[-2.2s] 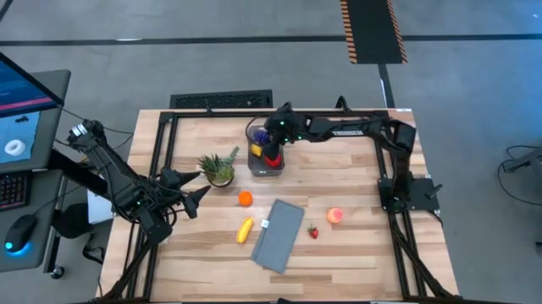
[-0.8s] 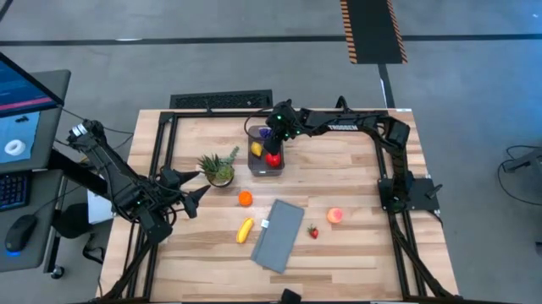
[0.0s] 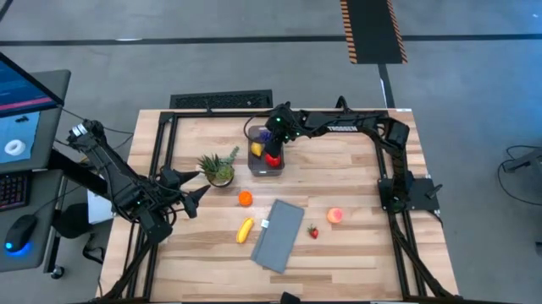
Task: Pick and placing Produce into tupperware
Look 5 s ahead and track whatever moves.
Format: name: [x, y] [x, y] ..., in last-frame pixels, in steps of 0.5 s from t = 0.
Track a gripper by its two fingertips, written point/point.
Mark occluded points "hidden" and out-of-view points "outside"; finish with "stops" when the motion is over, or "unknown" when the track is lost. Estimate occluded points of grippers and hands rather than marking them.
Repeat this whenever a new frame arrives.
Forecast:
robot's right gripper: [266, 144]/[271, 135] [264, 144]/[269, 135] [262, 144]/[267, 134] [261, 144]/[266, 135] [261, 147]/[266, 137] [261, 149]/[267, 137] [261, 149]/[267, 137] [264, 149]/[269, 138] [267, 151]/[272, 139] [270, 144]/[276, 132] [275, 141]/[281, 129]

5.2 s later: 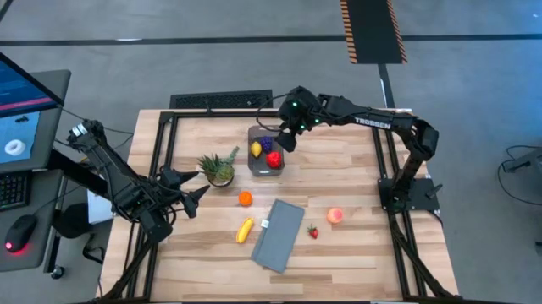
robot's right gripper: [275, 140]/[281, 127] [276, 141]/[281, 128] [278, 136]/[284, 124] [280, 136]/[286, 124] [297, 141]/[302, 129] [311, 157]/[313, 145] [322, 177]/[322, 168] [339, 192]/[340, 185] [342, 195]/[345, 188] [341, 203]/[347, 196] [338, 216]/[342, 206]

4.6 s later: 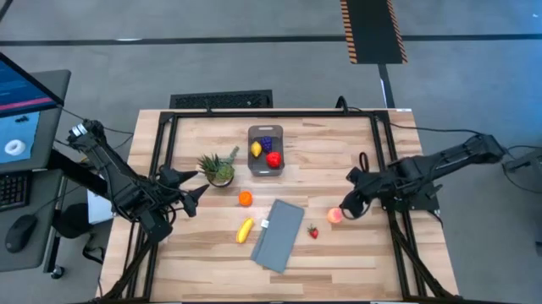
robot's right gripper: [340, 207]/[345, 199] [338, 217]/[342, 206] [337, 219]/[339, 207] [335, 218]/[338, 206] [335, 218]/[337, 206] [335, 219]/[337, 205] [336, 217]/[338, 202] [333, 219]/[336, 203] [333, 222]/[336, 206] stops

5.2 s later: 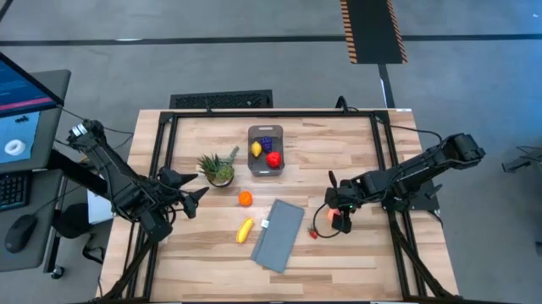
pink peach: [335, 215] [333, 215] [332, 215] [328, 209] [321, 199] [312, 185] [304, 172] [294, 162] [284, 154] [277, 148] [267, 154]
robot's right gripper: [334, 222]/[336, 208] [333, 220]/[336, 207] [333, 222]/[336, 209] [327, 215]/[330, 203] [320, 208]/[322, 197] [313, 204]/[314, 192] [301, 179]/[303, 168] [291, 171]/[293, 161] [284, 156]/[288, 147] [274, 151]/[278, 142] [264, 158]/[268, 150]

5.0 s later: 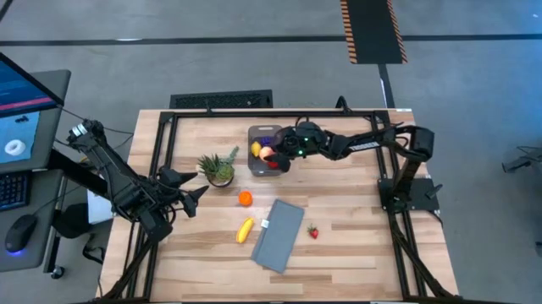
pink peach: [267, 154] [264, 155] [266, 154] [266, 153] [265, 154] [263, 155] [261, 160] stops
robot's right gripper: [264, 158]/[268, 150] [262, 160]/[265, 151] [263, 158]/[268, 149] [263, 158]/[268, 148] [263, 158]/[268, 148] [261, 160]/[266, 151] [258, 165]/[264, 156] [258, 166]/[263, 157] [257, 166]/[262, 157] [253, 163]/[256, 155] [254, 158]/[255, 151]

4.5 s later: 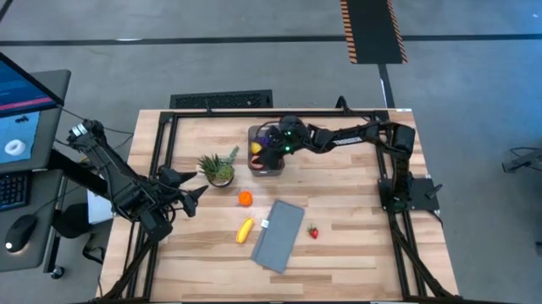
robot's left gripper: [198, 173]/[208, 185] [198, 173]/[208, 185] [198, 173]/[208, 184] [208, 196]/[216, 210] [222, 210]/[231, 222] [236, 212]/[247, 220] [236, 216]/[247, 223] [243, 222]/[255, 230] stops
robot's right gripper: [253, 163]/[256, 155] [254, 158]/[255, 151] [268, 144]/[271, 131] [281, 147]/[284, 131] [306, 132]/[312, 116] [343, 131]/[349, 115] [364, 136]/[368, 121] [366, 154]/[368, 139] [358, 162]/[360, 149] [350, 171]/[352, 158] [351, 171]/[352, 158]

